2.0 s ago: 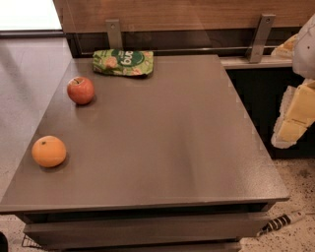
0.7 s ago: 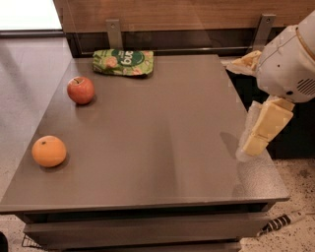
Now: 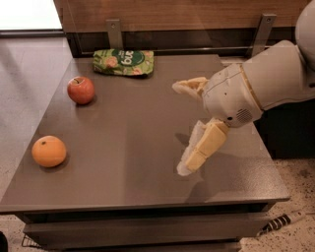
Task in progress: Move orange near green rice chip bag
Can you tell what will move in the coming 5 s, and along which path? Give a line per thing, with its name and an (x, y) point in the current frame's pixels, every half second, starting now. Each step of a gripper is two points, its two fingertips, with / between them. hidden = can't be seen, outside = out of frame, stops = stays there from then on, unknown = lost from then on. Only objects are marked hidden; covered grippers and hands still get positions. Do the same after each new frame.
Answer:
orange: (49, 152) (49, 152) (49, 152) (49, 152) (49, 152) (49, 152) (49, 152) (49, 152) (46, 154) (44, 156) (41, 158)
robot gripper: (173, 87)/(182, 172) (164, 88)/(164, 173) (154, 88)/(153, 172) (131, 89)/(126, 166) (110, 93)/(99, 166) (90, 98)/(73, 169) (69, 105)/(48, 179) (56, 117)/(35, 187) (41, 136)/(28, 176) (37, 140)/(27, 173) (35, 142)/(26, 172)

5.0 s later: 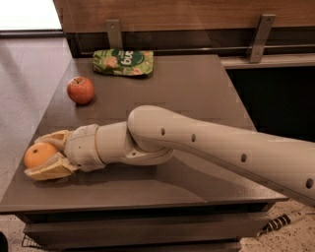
orange: (41, 158) (54, 137) (78, 106) (103, 84) (138, 67) (157, 64) (163, 62) (161, 50) (159, 41) (162, 45) (164, 54)
robot gripper: (35, 142)/(26, 172) (49, 120)/(37, 149) (75, 91)/(61, 117) (101, 71)/(87, 92) (136, 57)/(124, 71) (153, 54)/(141, 65) (158, 53)/(147, 64) (157, 42)/(146, 50) (156, 35)/(147, 40) (158, 39)/(149, 44) (159, 48)/(151, 53)

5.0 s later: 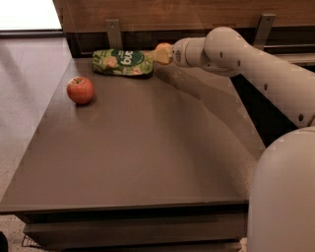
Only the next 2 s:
orange: (164, 54) (162, 61) (160, 63) stops
robot gripper: (159, 48)/(151, 53) (157, 55)/(150, 60) (156, 57)/(148, 63) (155, 56)/(147, 64) (154, 55)/(145, 66)

